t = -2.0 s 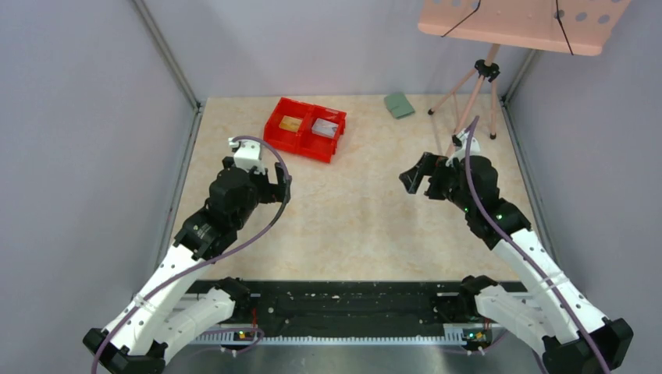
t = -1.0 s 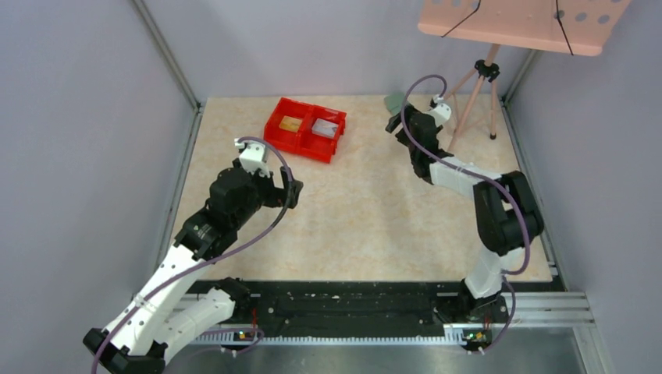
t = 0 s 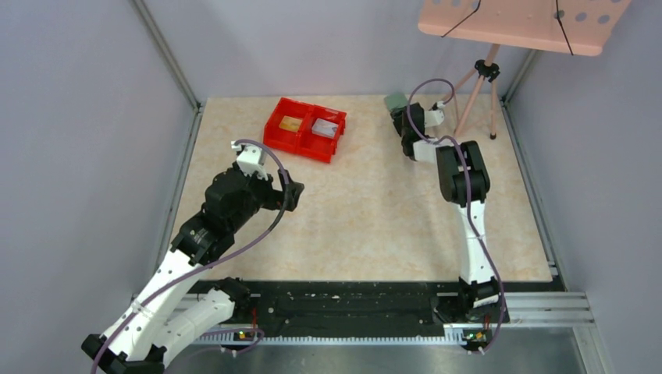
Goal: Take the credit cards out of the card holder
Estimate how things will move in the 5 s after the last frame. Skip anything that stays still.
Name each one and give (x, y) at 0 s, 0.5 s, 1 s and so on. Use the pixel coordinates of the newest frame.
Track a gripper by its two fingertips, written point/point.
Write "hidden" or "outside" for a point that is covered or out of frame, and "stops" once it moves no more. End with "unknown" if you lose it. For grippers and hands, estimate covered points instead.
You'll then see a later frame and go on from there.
green card holder: (399, 104) (399, 103) (399, 102) (399, 102) (398, 101) (397, 100) (398, 107) (391, 142) (360, 181) (354, 222) (354, 227)
robot's left gripper: (273, 179)/(302, 184) (273, 179)/(302, 184) (275, 179)/(303, 185) (275, 179)/(303, 185) (274, 179)/(302, 184) (274, 179)/(302, 185) (274, 180)/(302, 185) (273, 179)/(301, 184) (273, 181)/(302, 186) (280, 197)/(306, 199) (303, 222)/(324, 221)
robot's right gripper: (394, 109)/(398, 118) (397, 115)/(397, 115) (400, 121)/(400, 121) (400, 112)/(401, 114) (400, 108)/(402, 111) (398, 109)/(398, 109) (401, 115)/(401, 115) (398, 151)/(398, 151) (368, 186)/(368, 186) (368, 225)/(369, 226) (364, 222)/(370, 222)

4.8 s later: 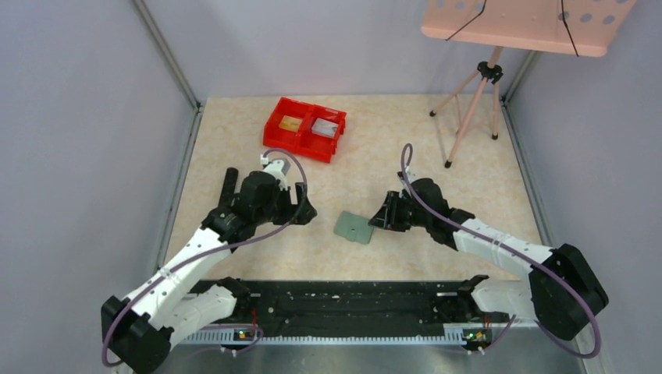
green card holder: (354, 227) (354, 227) (354, 229) (352, 232) (351, 234) (350, 237) stops
robot's left gripper: (292, 212)/(316, 212) (310, 235)/(329, 232) (322, 239)/(336, 236) (331, 246)/(342, 244) (330, 234)/(341, 233) (339, 230)/(349, 230) (339, 232)/(349, 232) (342, 232)/(354, 233) (338, 236)/(350, 237) (345, 235)/(345, 235) (345, 236)/(345, 236)
robot's right gripper: (369, 223)/(375, 224) (354, 209)/(366, 207) (352, 220)/(363, 218) (362, 243)/(366, 243) (365, 228)/(369, 229) (360, 228)/(363, 229) (361, 234)/(363, 235) stops

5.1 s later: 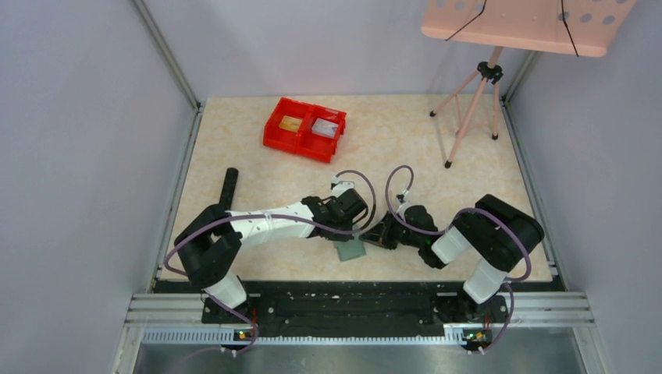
robot's left gripper: (346, 236)/(346, 236) (337, 230)/(337, 230) (329, 235)/(330, 235) (329, 239)/(329, 239) (331, 238)/(331, 238) (329, 241)/(329, 241) (328, 241)/(328, 241) (327, 240)/(327, 240) (324, 241)/(324, 241) (317, 240)/(317, 240) (315, 238)/(315, 238)
robot's right gripper: (361, 238)/(361, 238) (364, 237)/(364, 237) (371, 229)/(375, 231) (353, 238)/(375, 236) (339, 241)/(366, 236) (341, 242)/(368, 236) (341, 240)/(369, 235) (346, 239)/(370, 234) (360, 235)/(383, 232) (382, 239)/(402, 240) (381, 245)/(390, 245)

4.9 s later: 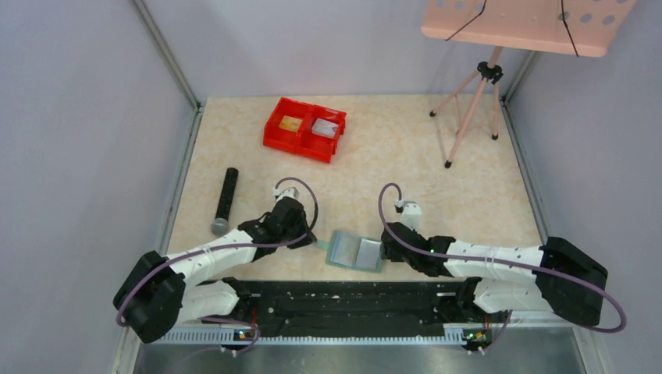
green card holder: (355, 252) (357, 247) (358, 237) stops
robot's right gripper: (382, 246)/(392, 246) (379, 232)/(380, 232) (374, 206)/(377, 206) (366, 199)/(374, 198) (340, 224)/(346, 224) (349, 231)/(363, 230) (346, 233)/(364, 231) (348, 234)/(369, 230) (343, 235)/(364, 230) (345, 235)/(367, 230) (349, 233)/(370, 228)

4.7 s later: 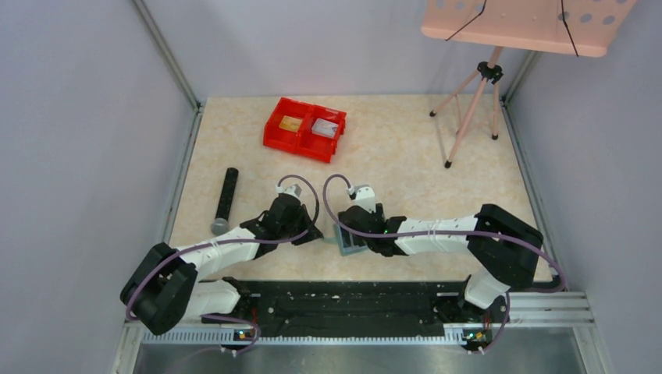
robot's left gripper: (321, 235)/(321, 235) (321, 235)/(321, 235) (321, 235)/(321, 235) (320, 236)/(320, 236) (317, 233)/(320, 232) (331, 226)/(337, 225) (347, 233)/(352, 232) (356, 229)/(361, 227) stops
robot's right gripper: (346, 234)/(368, 229) (351, 230)/(372, 225) (358, 228)/(379, 223) (371, 227)/(390, 224) (373, 222)/(381, 221) (369, 225)/(373, 225) (377, 234)/(381, 234) (378, 236)/(381, 236) (378, 233)/(381, 233) stops

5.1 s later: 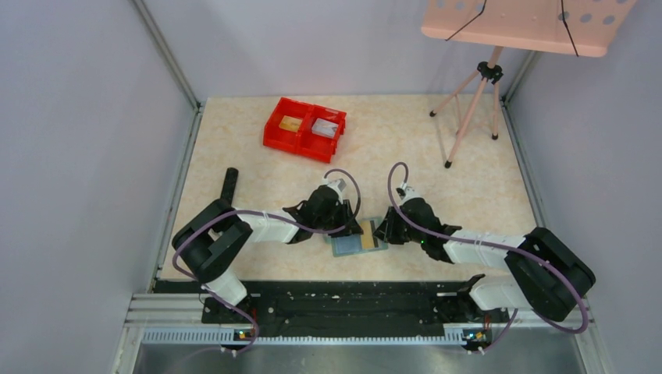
gold credit card with black stripe: (369, 233) (369, 233) (369, 233) (365, 233) (360, 232) (361, 234) (359, 234) (355, 232) (353, 230) stops
robot's left gripper: (358, 233)/(363, 232) (361, 233)/(365, 233) (363, 232)/(363, 232) (358, 229)/(358, 229) (353, 230)/(353, 230) (356, 231)/(356, 231) (352, 232)/(352, 232) (348, 230)/(348, 230) stops

